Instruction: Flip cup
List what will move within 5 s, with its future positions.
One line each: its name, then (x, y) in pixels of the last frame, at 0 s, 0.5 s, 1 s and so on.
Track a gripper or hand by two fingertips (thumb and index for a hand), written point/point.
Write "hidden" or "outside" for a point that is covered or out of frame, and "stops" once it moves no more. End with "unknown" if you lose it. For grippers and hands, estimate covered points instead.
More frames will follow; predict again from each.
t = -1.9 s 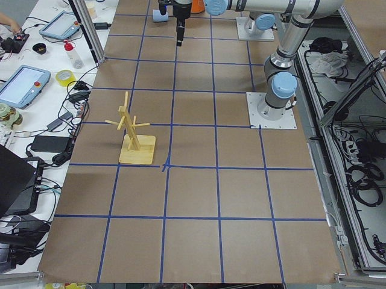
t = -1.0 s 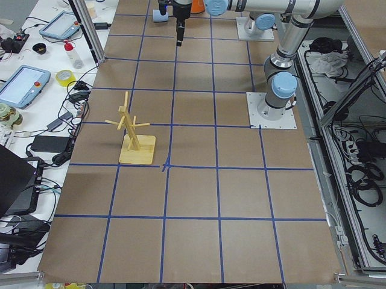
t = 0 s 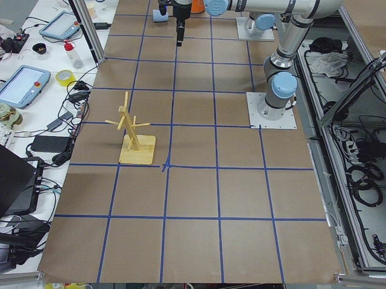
light blue cup: (160, 16) (160, 16) (160, 16) (160, 16) (160, 16) (160, 16) (160, 16) (160, 16) (157, 16) (152, 16) (152, 31)
robot's right gripper: outside outside outside (162, 5)/outside (161, 13)/(161, 5) (161, 18)/(161, 10) (161, 20)/(161, 12) (160, 22)/(161, 14) (159, 20)/(159, 14) (155, 21)/(152, 14) (158, 40)/(149, 34)

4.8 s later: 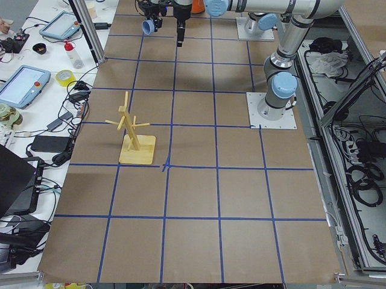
light blue cup: (150, 26) (156, 42) (162, 57) (165, 66) (166, 67) stops
human hand: (9, 27)/(10, 30) (10, 27)/(10, 31) (11, 27)/(11, 31) (11, 28)/(11, 31) (11, 28)/(11, 31) (11, 28)/(11, 31) (12, 27)/(12, 31) (13, 28)/(14, 31) (14, 30)/(17, 31) (15, 32)/(19, 31) outside
robot's left gripper: (179, 48)/(179, 36) (179, 48)/(179, 36) (179, 48)/(179, 36) (179, 48)/(179, 36) (179, 48)/(179, 36) (179, 50)/(178, 38) (173, 54)/(174, 40) (166, 59)/(168, 43) (167, 66)/(168, 51) (172, 69)/(171, 53) (168, 73)/(168, 58)
robot's right gripper: (156, 33)/(149, 26) (163, 56)/(152, 51) (170, 66)/(158, 63) (173, 70)/(162, 67) (175, 69)/(161, 66) (172, 56)/(159, 50) (170, 26)/(162, 18) (175, 3)/outside outside outside outside

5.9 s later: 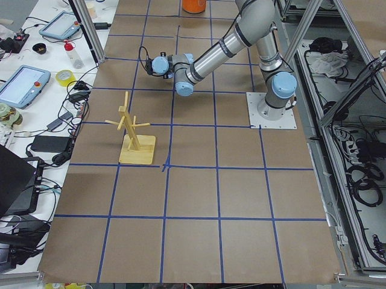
light blue cup: (168, 69) hidden hidden hidden hidden hidden (144, 91) (146, 94) (147, 96) stops
robot's left gripper: (167, 73)/(165, 60) (166, 71)/(164, 61) (163, 63)/(163, 62) (159, 56)/(158, 55) (152, 67)/(151, 66) (144, 81)/(144, 80) (144, 85)/(144, 84) (146, 89)/(146, 88) (146, 90)/(146, 90) (145, 92)/(145, 86) (151, 82)/(151, 70)

